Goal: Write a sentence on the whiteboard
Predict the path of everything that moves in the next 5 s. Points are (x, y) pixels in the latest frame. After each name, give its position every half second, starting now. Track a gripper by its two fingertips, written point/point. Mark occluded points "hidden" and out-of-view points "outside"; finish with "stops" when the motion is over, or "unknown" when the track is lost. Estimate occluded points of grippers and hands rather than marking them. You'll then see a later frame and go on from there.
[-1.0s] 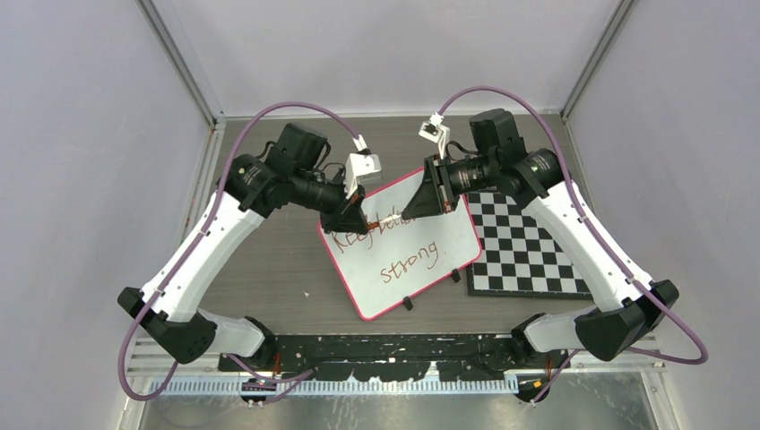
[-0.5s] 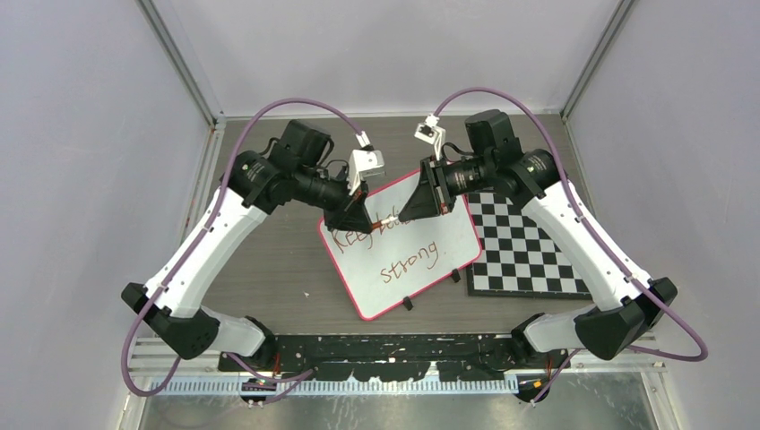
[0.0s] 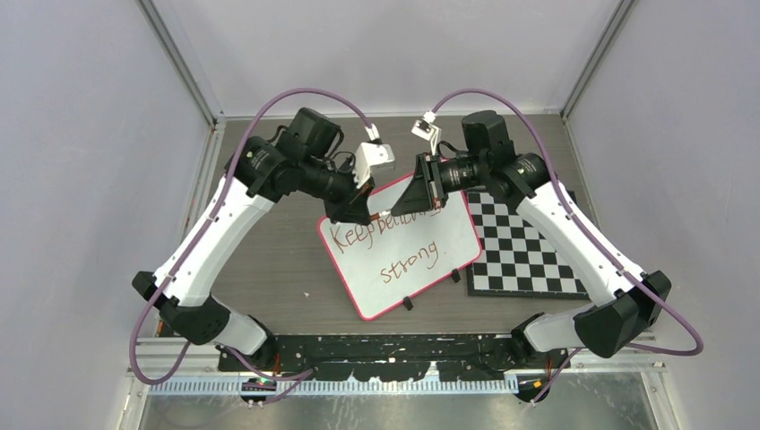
white marker with red cap: (394, 213) (396, 210) (398, 201) (397, 201) (397, 207) (394, 206) (391, 206) (364, 172) (305, 148) (277, 210) (281, 224)
robot's left gripper: (371, 218)/(372, 220) (372, 223)/(372, 225) (347, 184)/(358, 209) (372, 208)/(376, 218) (382, 221)/(382, 224) (384, 225)/(384, 227) (372, 221)/(375, 224) (367, 206)/(369, 210) (294, 173)/(297, 174) (266, 232)/(270, 233) (269, 242)/(273, 243)
robot's right gripper: (391, 213)/(392, 213) (387, 219)/(389, 219) (403, 195)/(404, 195) (398, 203)/(398, 202) (397, 207)/(397, 206) (396, 210)/(397, 209) (385, 210)/(386, 210) (389, 200)/(392, 202) (429, 171)/(440, 171) (449, 226)/(466, 218) (453, 237)/(470, 229)

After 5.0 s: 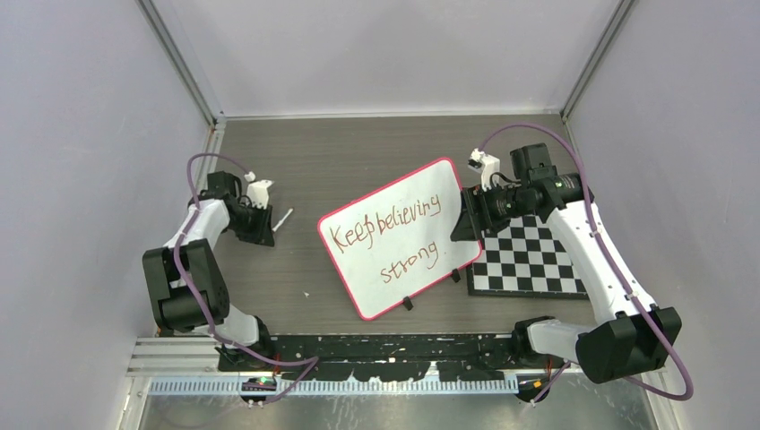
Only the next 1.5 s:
white marker with red cap: (280, 223) (289, 231) stops
robot's left gripper: (269, 242)/(273, 243) (273, 246)/(281, 249) (272, 248)/(286, 253) (254, 176)/(284, 184)
robot's right gripper: (453, 237)/(470, 229) (453, 239)/(470, 230) (454, 237)/(471, 229) (470, 197)/(493, 189)

